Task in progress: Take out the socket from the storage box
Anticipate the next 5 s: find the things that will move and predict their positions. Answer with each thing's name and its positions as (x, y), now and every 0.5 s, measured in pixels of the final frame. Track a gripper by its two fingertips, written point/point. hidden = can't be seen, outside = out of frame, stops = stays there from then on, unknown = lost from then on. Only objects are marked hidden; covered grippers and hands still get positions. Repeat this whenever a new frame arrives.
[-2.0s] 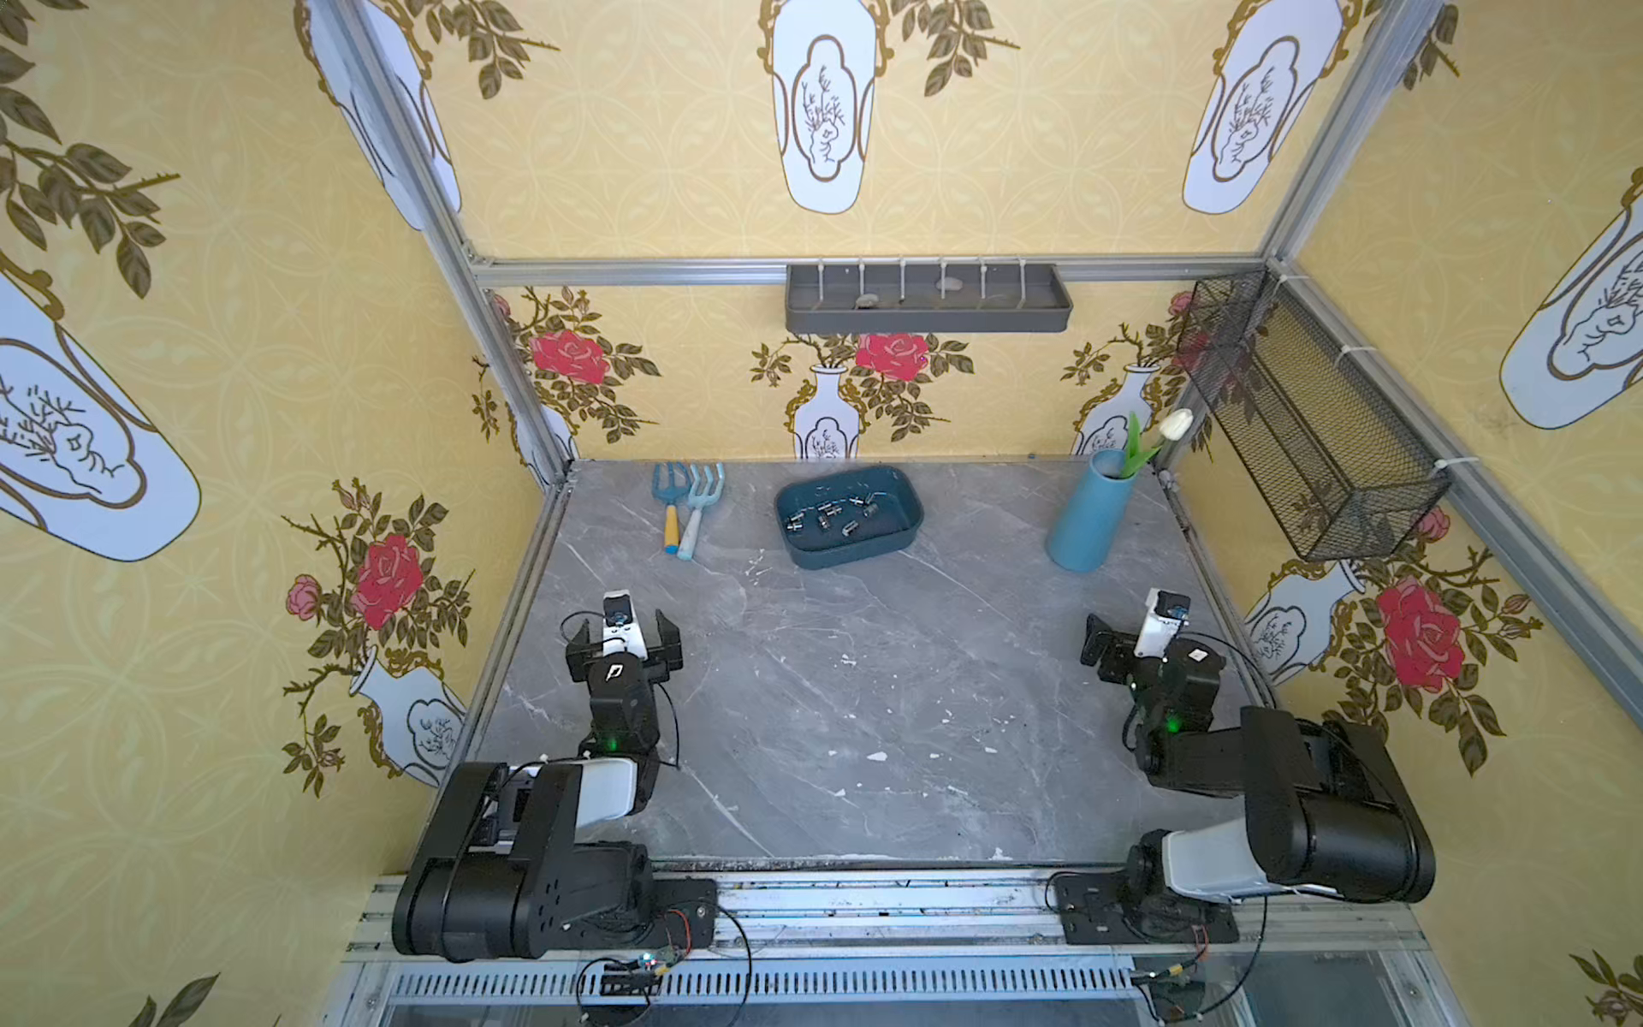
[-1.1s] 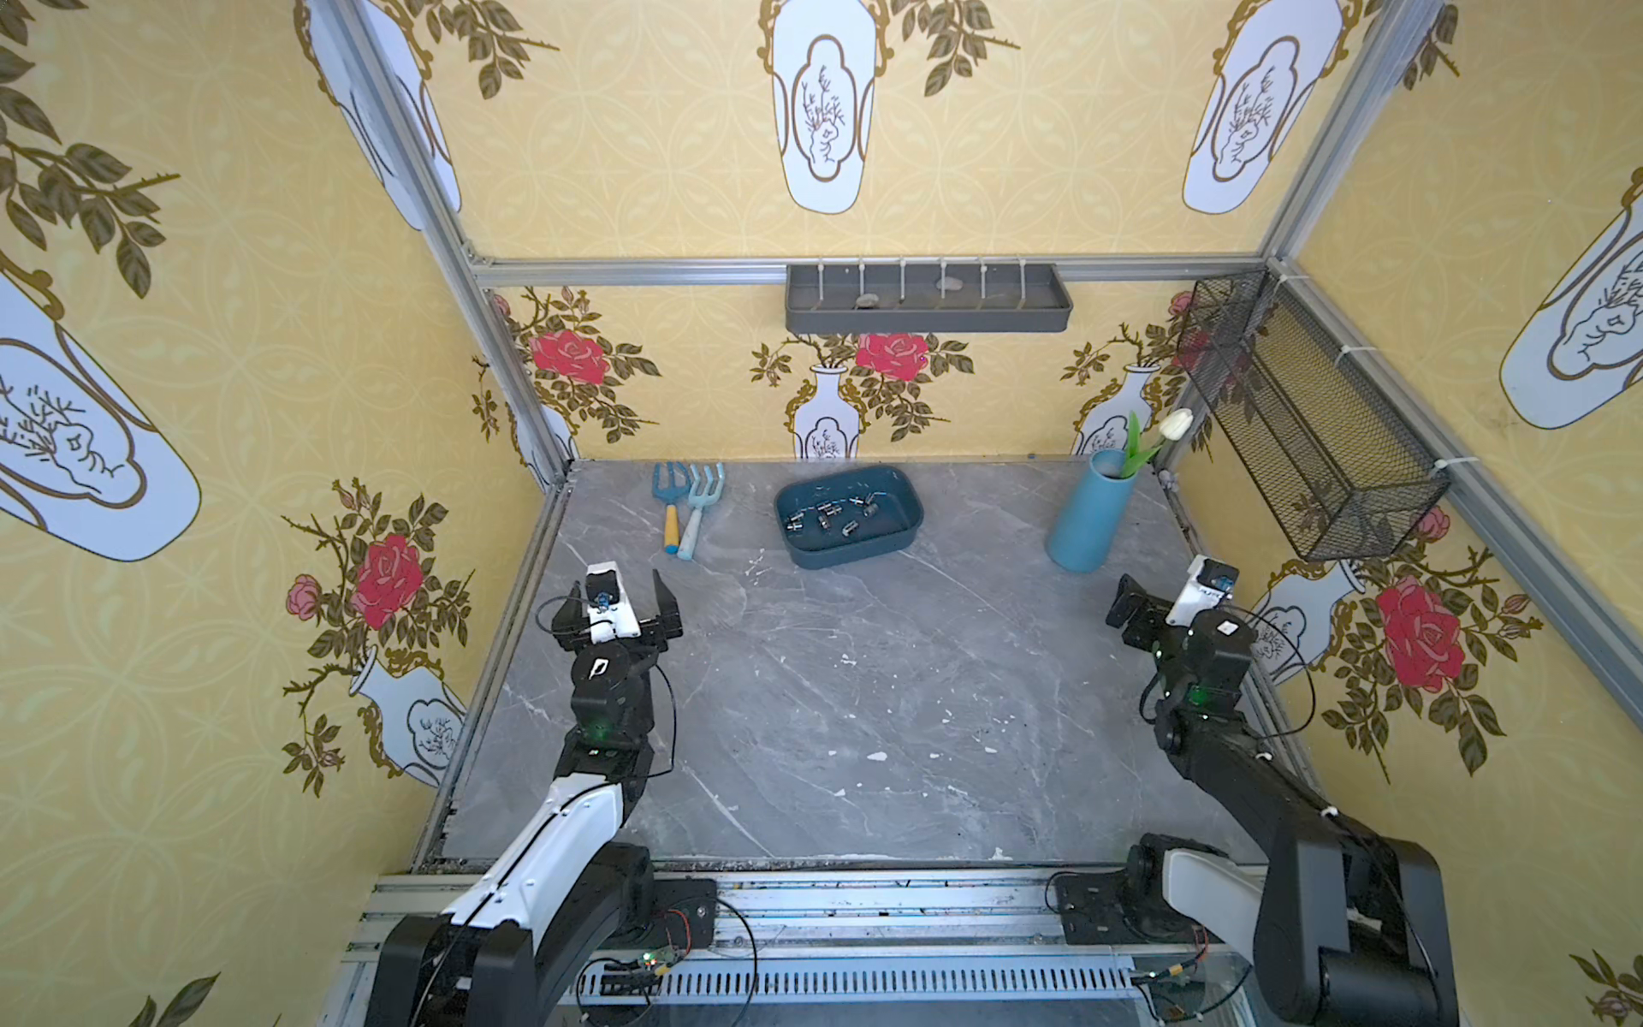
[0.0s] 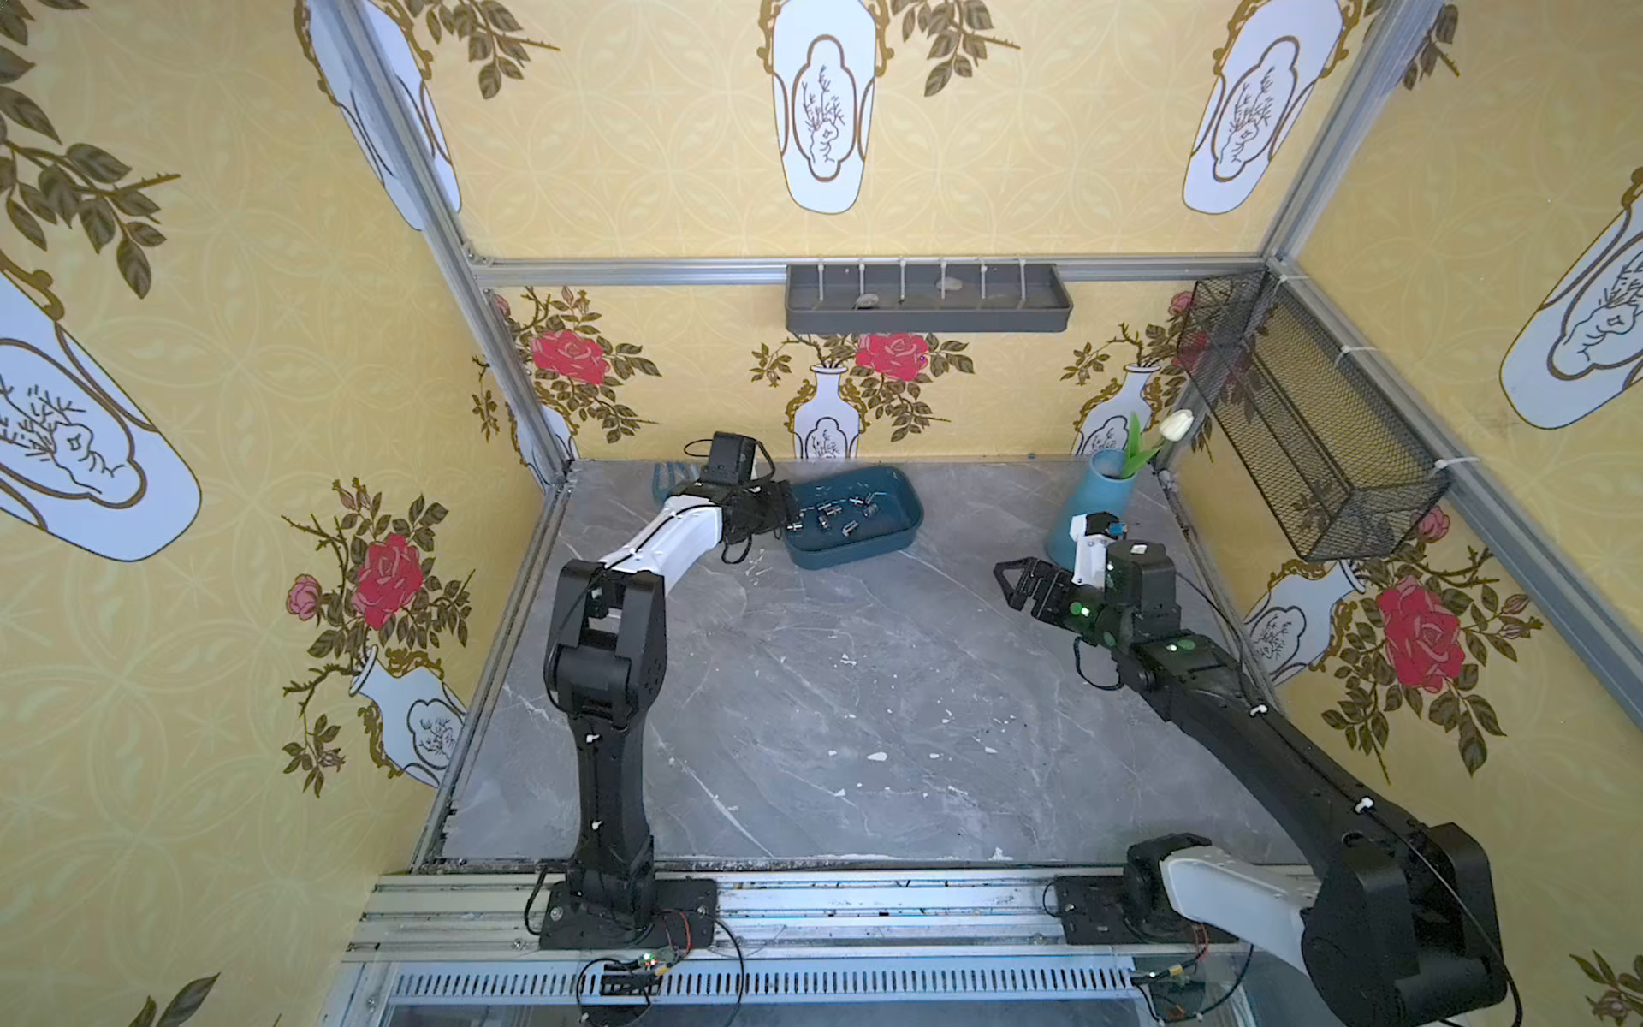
teal storage box: (847, 513) (847, 513) (850, 536) (853, 593) (875, 640) (872, 649) stops
small metal socket: (865, 506) (865, 506) (871, 529) (875, 584) (890, 625) (884, 632) hidden hidden hidden hidden hidden
small metal socket: (850, 526) (850, 526) (856, 549) (863, 603) (865, 635) stops
small metal socket: (824, 521) (824, 521) (830, 545) (833, 592) (844, 635) stops
small metal socket: (870, 511) (870, 511) (879, 534) (886, 592) (903, 633) (899, 641) hidden hidden hidden hidden hidden
robot's left gripper: (758, 522)/(798, 507) (775, 531)/(790, 525) (782, 544)/(785, 543) (778, 605)/(782, 603) (798, 662)/(802, 660) (774, 675)/(796, 667) (756, 660)/(788, 653) (753, 645)/(788, 638) stops
robot's right gripper: (999, 568)/(1045, 586) (982, 567)/(1035, 580) (982, 570)/(1036, 583) (980, 578)/(1035, 592) (943, 593)/(997, 600) (885, 614)/(932, 610) (863, 627)/(898, 622) (866, 642)/(903, 640) (879, 645)/(909, 646) stops

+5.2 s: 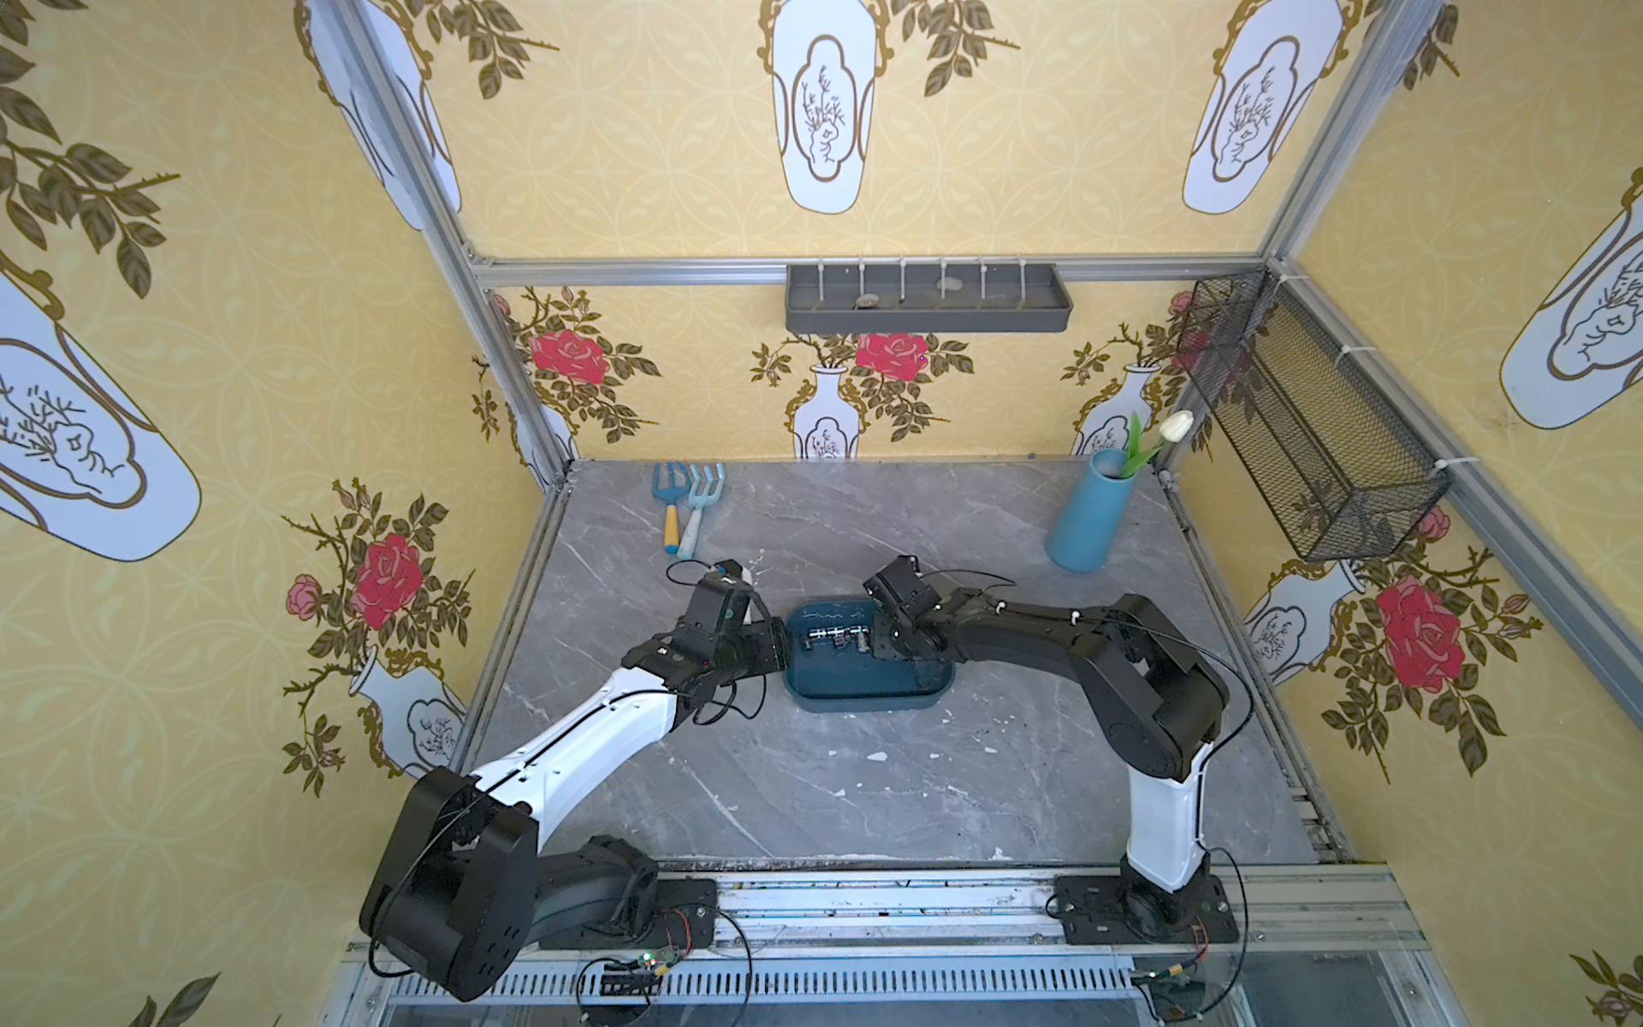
robot's right gripper: (884, 640)/(899, 640) (889, 623)/(904, 623) (971, 611)/(986, 613) (986, 636)/(1001, 638) (983, 638)/(1008, 642) stops

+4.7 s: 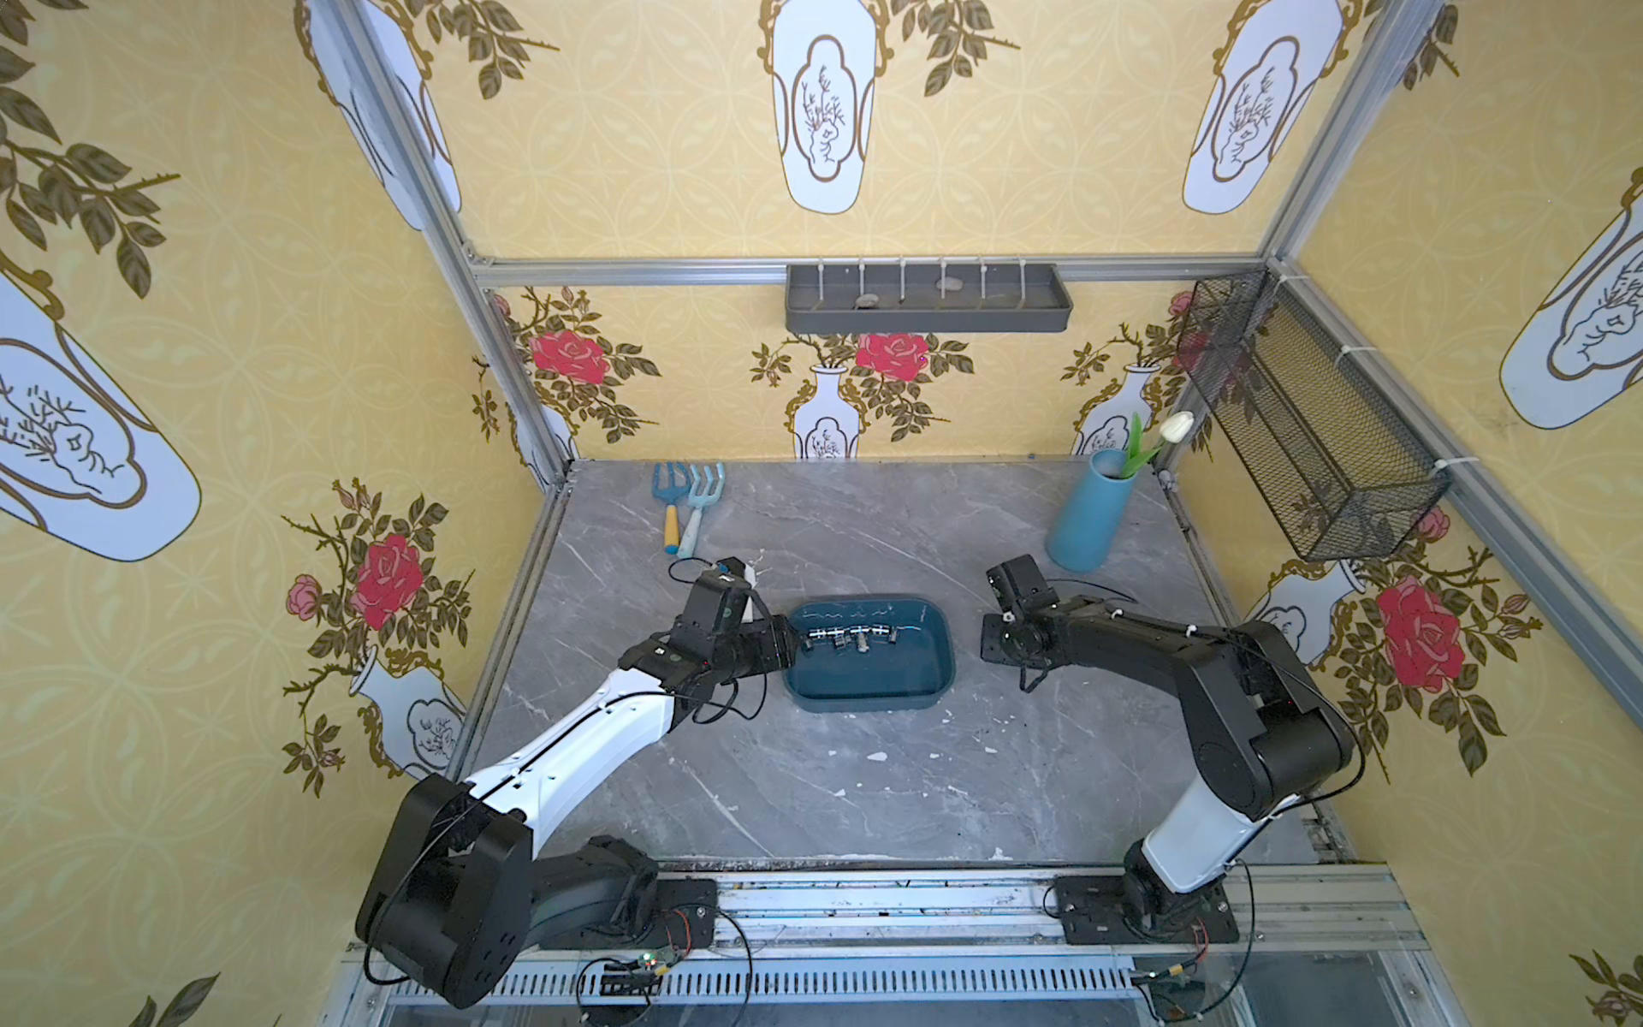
robot's left gripper: (762, 645)/(799, 637) (762, 645)/(798, 637) (762, 648)/(798, 640) (762, 649)/(798, 640) (797, 611)/(834, 608) (847, 633)/(884, 635) (857, 645)/(887, 646) (856, 643)/(882, 643) (857, 649)/(881, 650) (862, 649)/(875, 650) (849, 641)/(863, 642)
robot's right gripper: (990, 644)/(1016, 648) (992, 625)/(1015, 628) (995, 619)/(1016, 622) (990, 618)/(1014, 620) (996, 606)/(1028, 609) (999, 603)/(1034, 608) (1002, 611)/(1036, 616) stops

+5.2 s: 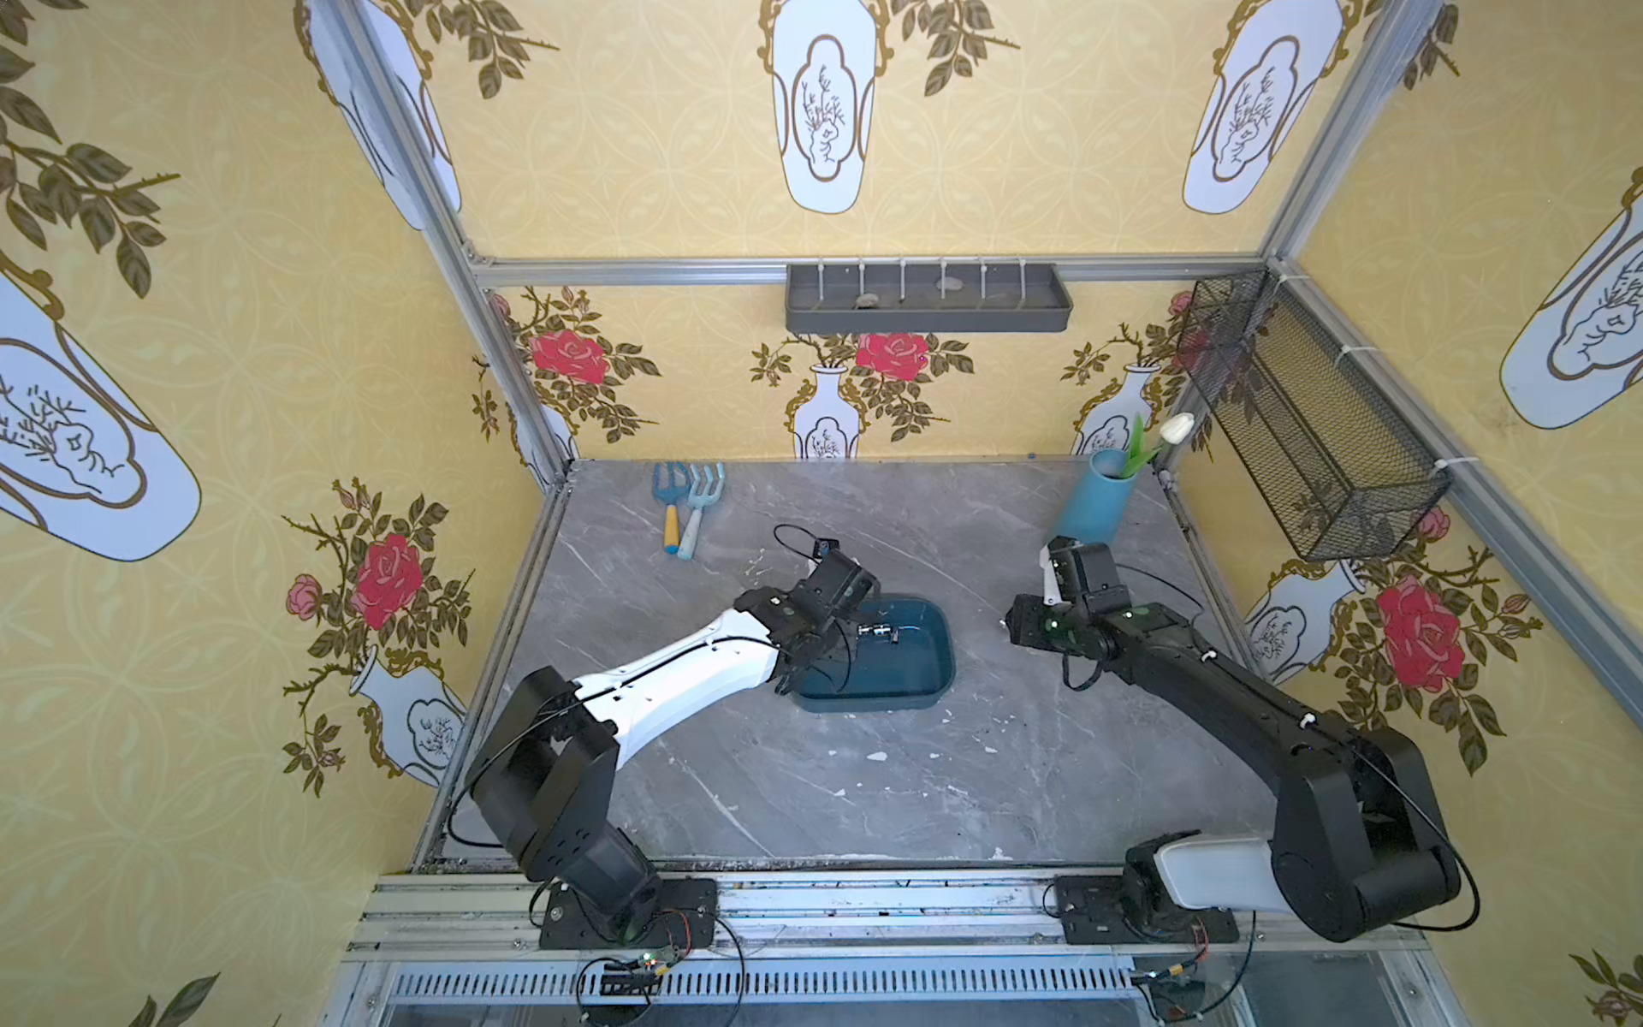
robot's left gripper: (822, 628)/(836, 630) (735, 650)/(749, 649) (743, 665)/(756, 665) (747, 666)/(761, 666) (743, 665)/(766, 664) (740, 655)/(766, 654) (754, 610)/(784, 610) (811, 613)/(843, 613) (829, 636)/(862, 634) stops
robot's right gripper: (1008, 619)/(1041, 624) (1006, 618)/(1039, 624) (1006, 619)/(1038, 625) (1005, 621)/(1038, 627) (1005, 621)/(1038, 626) (1006, 620)/(1039, 626) (1005, 621)/(1038, 626) (982, 618)/(1018, 623) (947, 622)/(986, 625) stops

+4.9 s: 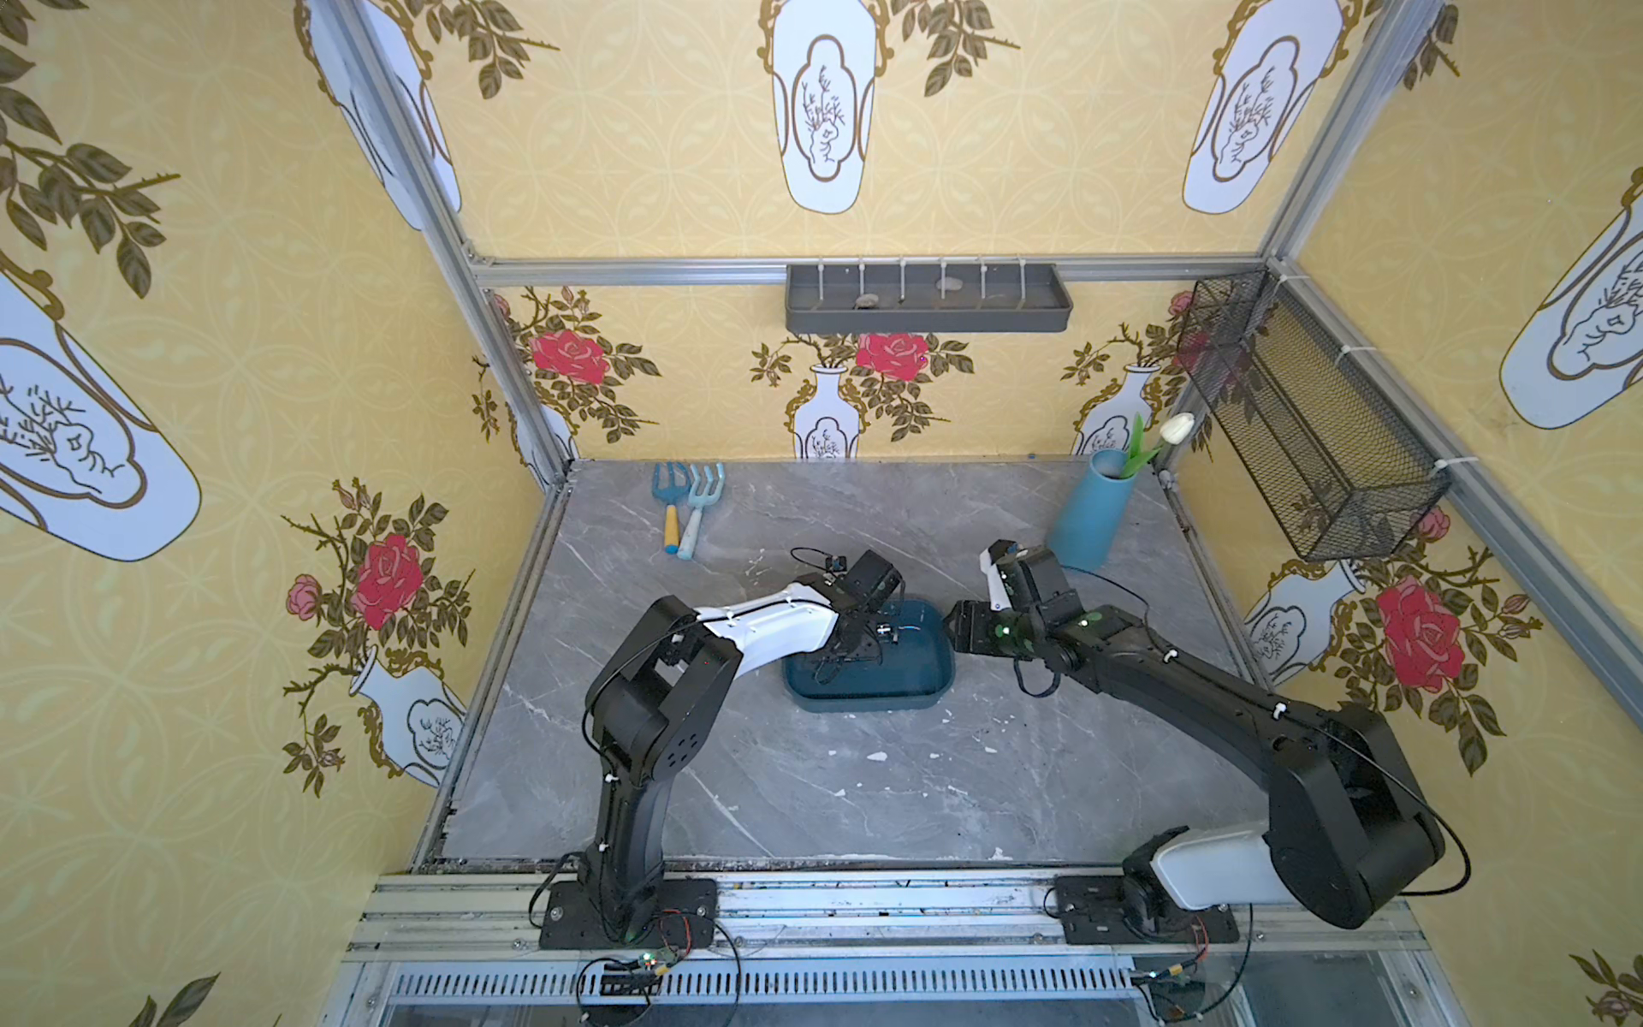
robot's left gripper: (831, 648)/(861, 646) (831, 644)/(859, 642) (835, 643)/(853, 641) (839, 640)/(856, 639) (807, 610)/(825, 608) (726, 631)/(743, 626) (717, 647)/(733, 641) (714, 648)/(730, 642) (712, 650)/(732, 643) (710, 650)/(733, 642) (700, 637)/(733, 625)

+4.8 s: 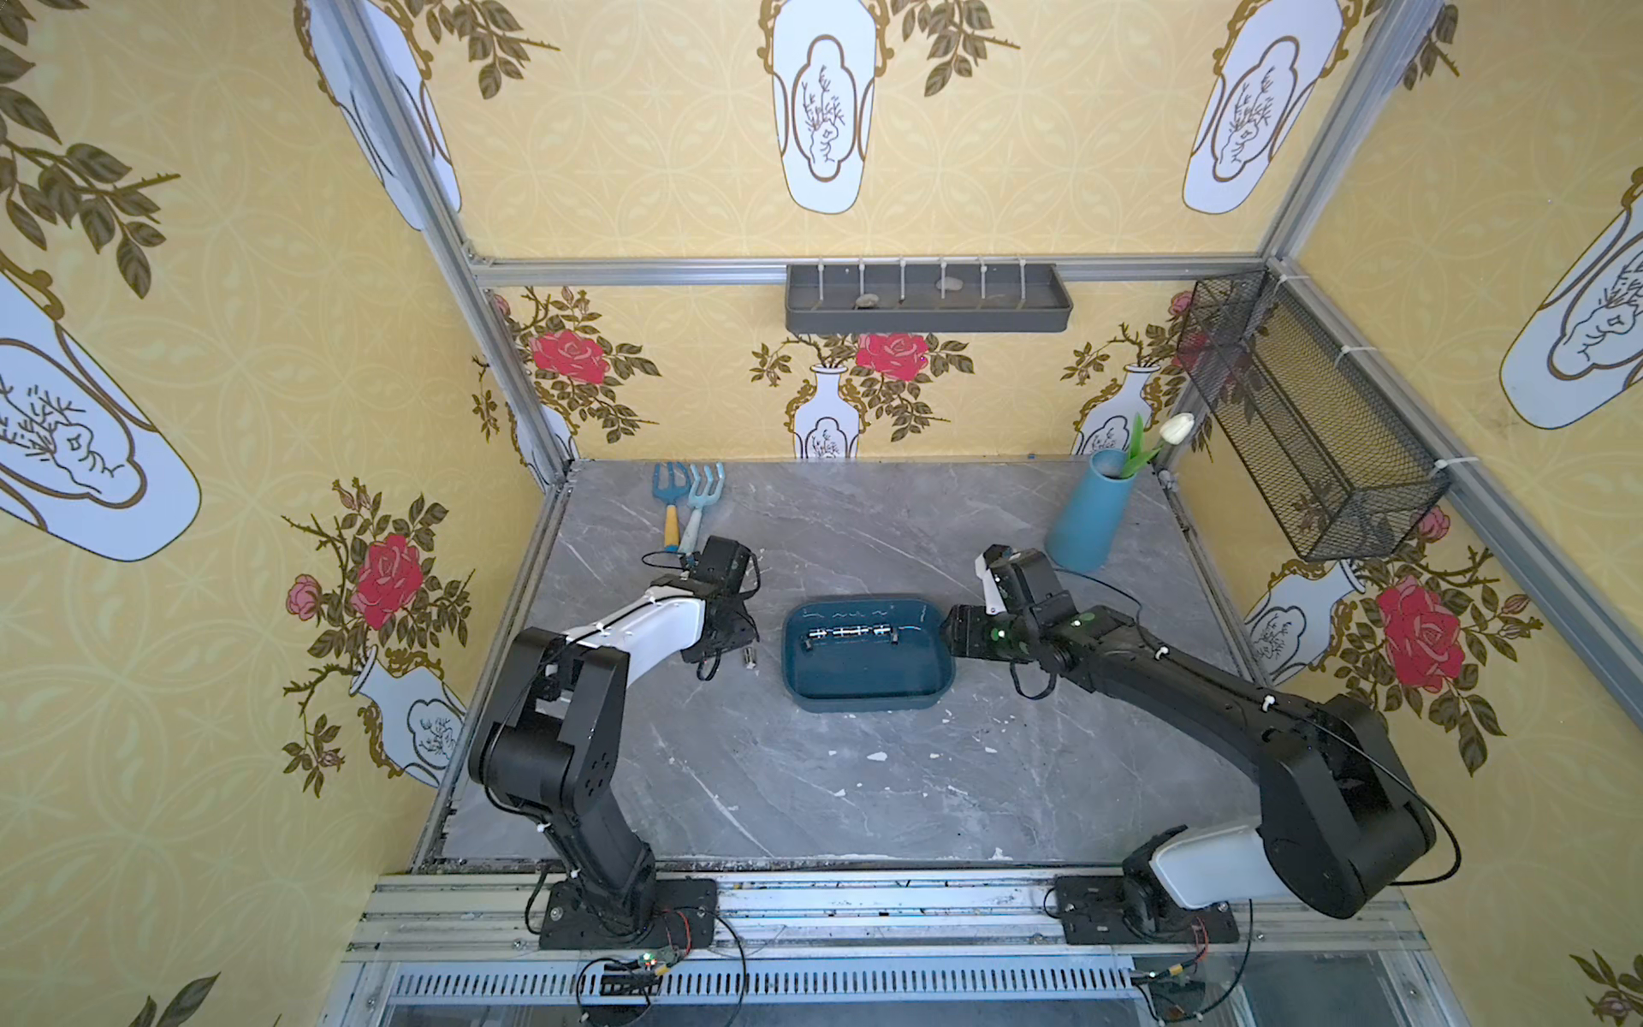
robot's left gripper: (706, 645)/(734, 634) (690, 617)/(735, 603) (666, 616)/(727, 599) (651, 617)/(716, 596) (652, 614)/(717, 592) (658, 612)/(723, 591) stops
robot's right gripper: (940, 631)/(979, 634) (924, 621)/(962, 624) (882, 623)/(920, 622) (879, 626)/(911, 627) (882, 636)/(910, 637) (882, 636)/(907, 637) (883, 635)/(903, 635) (889, 634)/(899, 634) (897, 632)/(906, 632) (918, 619)/(928, 619) (997, 631)/(1008, 632)

